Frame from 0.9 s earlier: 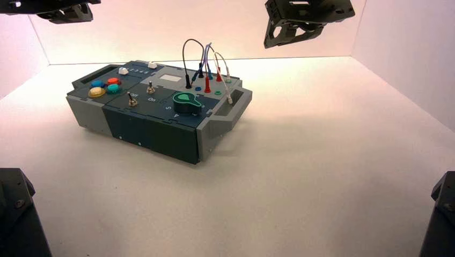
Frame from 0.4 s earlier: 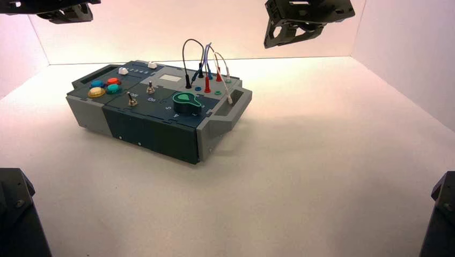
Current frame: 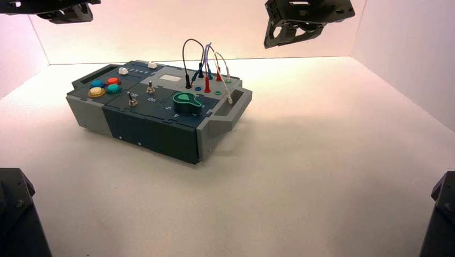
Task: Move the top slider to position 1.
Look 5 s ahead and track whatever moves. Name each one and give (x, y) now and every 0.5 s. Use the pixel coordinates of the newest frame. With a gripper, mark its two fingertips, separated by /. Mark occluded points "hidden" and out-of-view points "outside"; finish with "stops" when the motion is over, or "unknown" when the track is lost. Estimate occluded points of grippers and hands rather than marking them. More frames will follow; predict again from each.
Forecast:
white slider knob: (152, 65) (152, 65) (152, 65) (152, 65) (152, 65) (152, 65) (152, 65) hidden hidden hidden (138, 62)
left gripper: (92, 21)/(89, 21) (96, 18)/(93, 18) (119, 31)/(115, 31) (140, 45)/(137, 45) (153, 53)/(151, 53) (161, 56)/(158, 57) (162, 64)/(159, 65) (158, 69)/(155, 69) (156, 67)/(154, 67) (143, 65)/(141, 65) (133, 67)/(130, 68)
right gripper: (264, 47)/(267, 48) (264, 53)/(267, 54) (264, 55)/(267, 57) (263, 59)/(266, 61) stops

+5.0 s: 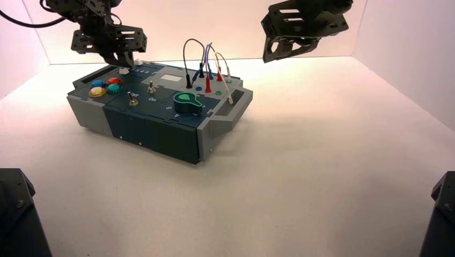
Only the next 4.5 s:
left gripper: (133, 67)/(130, 68) (134, 65)/(131, 65) (142, 63)/(139, 64) (142, 63)/(139, 64) (141, 64)/(139, 64) (142, 61)/(139, 62) (141, 52)/(138, 53) (139, 43)/(136, 43) stops

